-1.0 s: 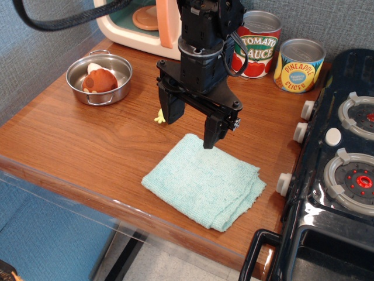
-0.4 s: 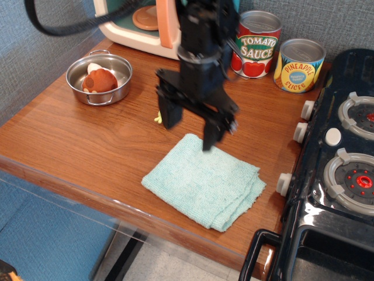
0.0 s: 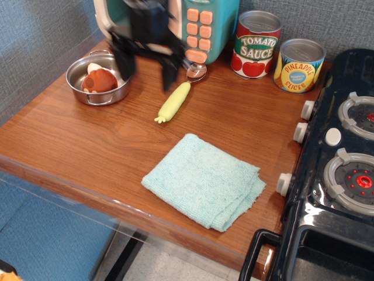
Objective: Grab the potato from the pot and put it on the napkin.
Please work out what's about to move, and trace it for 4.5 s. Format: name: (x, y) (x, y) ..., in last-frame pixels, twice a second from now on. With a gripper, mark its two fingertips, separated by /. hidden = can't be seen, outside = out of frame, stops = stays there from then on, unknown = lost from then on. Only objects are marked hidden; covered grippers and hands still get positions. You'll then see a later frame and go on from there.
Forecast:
brown and white toy mushroom: (99, 80) (99, 80) (99, 80) (99, 76) (98, 73) (134, 58) (187, 121) (196, 148) (205, 175) (205, 175)
small steel pot: (99, 78) (99, 78) (99, 78) (94, 76) (90, 76) stops
black robot gripper: (126, 80)/(167, 90) (71, 50)/(110, 57) (57, 72)/(95, 76) (73, 83)/(108, 83) (81, 78)/(102, 78) (112, 60)/(132, 65) (162, 122)/(182, 132) (173, 139)/(201, 160) (183, 155)/(220, 187) (175, 138)/(218, 173)

